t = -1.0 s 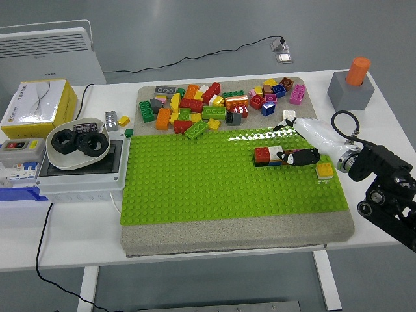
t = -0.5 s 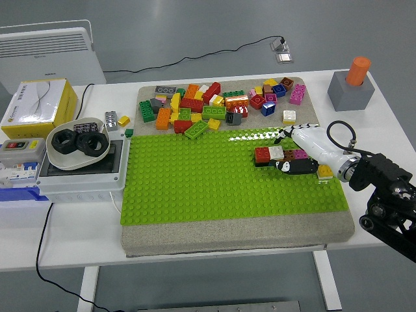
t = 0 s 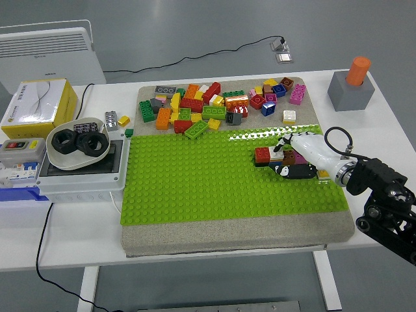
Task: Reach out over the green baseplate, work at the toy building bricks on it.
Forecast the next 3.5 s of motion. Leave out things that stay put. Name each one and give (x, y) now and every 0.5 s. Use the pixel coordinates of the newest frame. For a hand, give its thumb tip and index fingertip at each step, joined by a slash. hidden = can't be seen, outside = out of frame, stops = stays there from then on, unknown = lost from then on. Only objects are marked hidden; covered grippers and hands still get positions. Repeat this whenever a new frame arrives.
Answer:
white and black robot hand: (270, 165)/(274, 151) (270, 166)/(274, 152) (271, 160)/(274, 146) (302, 147)/(305, 130) (328, 174)/(327, 152) (317, 163)/(320, 144) (320, 151)/(324, 136) (324, 154)/(326, 139)

